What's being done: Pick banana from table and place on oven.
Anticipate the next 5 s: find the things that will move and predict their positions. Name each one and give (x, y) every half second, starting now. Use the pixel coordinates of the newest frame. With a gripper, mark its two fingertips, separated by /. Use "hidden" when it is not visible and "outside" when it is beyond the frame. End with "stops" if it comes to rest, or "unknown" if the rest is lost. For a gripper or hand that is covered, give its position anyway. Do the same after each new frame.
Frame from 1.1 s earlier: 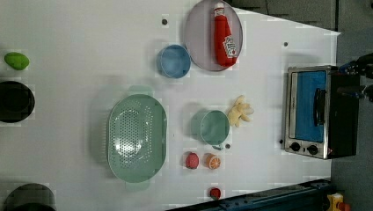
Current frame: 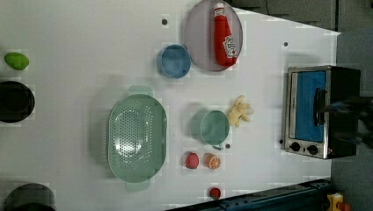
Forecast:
peeled toy banana: (240, 112) (240, 112) (240, 112) (240, 112) (240, 111) (242, 108) (266, 116) (349, 105) (371, 106) (363, 116) (364, 119)
black robot gripper: (321, 110)/(332, 135) (285, 102)/(298, 124) (253, 99)/(267, 118) (236, 109)/(248, 127) (230, 112)/(239, 123) (235, 109)/(242, 116) (258, 117)/(266, 123) (342, 105)/(353, 113) outside (358, 112)/(368, 120) (361, 116)/(371, 126)

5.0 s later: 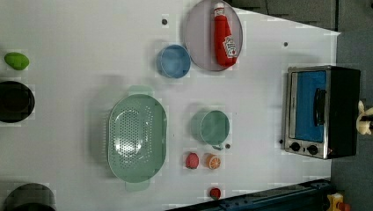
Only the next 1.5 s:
peeled toy banana: (365, 119) (354, 125) stops
black robot gripper: (361, 117)/(371, 126) (366, 106)/(371, 132) (367, 105)/(371, 132) outside

